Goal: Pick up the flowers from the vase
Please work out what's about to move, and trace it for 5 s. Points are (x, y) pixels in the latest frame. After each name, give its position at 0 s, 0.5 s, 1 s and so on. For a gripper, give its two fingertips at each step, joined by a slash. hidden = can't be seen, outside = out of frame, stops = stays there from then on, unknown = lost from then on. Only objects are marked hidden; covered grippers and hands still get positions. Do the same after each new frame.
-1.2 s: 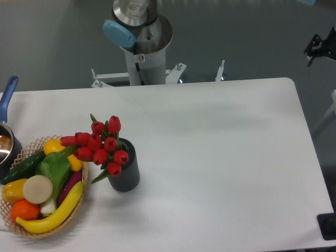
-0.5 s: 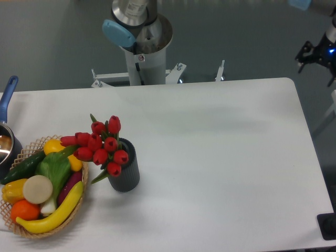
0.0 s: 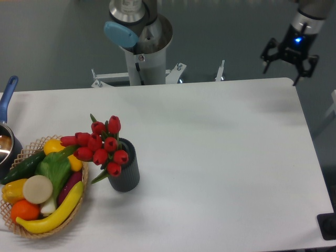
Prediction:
bouquet of red tulips: (100, 148) (100, 148) (100, 148) (100, 148) (100, 148) (100, 148) (98, 148) (94, 148) (92, 148) (95, 145) (99, 139)
gripper: (292, 84)/(264, 73) (244, 89)/(216, 78) (193, 106)/(166, 89) (157, 130)/(134, 107) (143, 142)/(122, 117) (140, 155)/(120, 128) (122, 159)/(105, 132) (108, 158)/(98, 140) (105, 155)/(102, 150) (108, 151)/(105, 146) (111, 147)/(107, 141)

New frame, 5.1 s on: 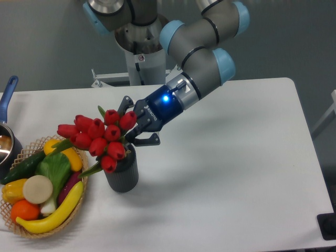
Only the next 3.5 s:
bouquet of red tulips: (99, 139) (103, 127) (109, 115) (122, 104) (158, 112) (194, 120) (224, 127) (252, 134)
gripper: (111, 146)/(107, 140) (115, 137)/(111, 131) (116, 128)/(112, 122) (126, 118)/(121, 112) (149, 105)/(144, 98) (186, 120)/(181, 116) (234, 128)/(229, 126) (254, 119)/(249, 117)

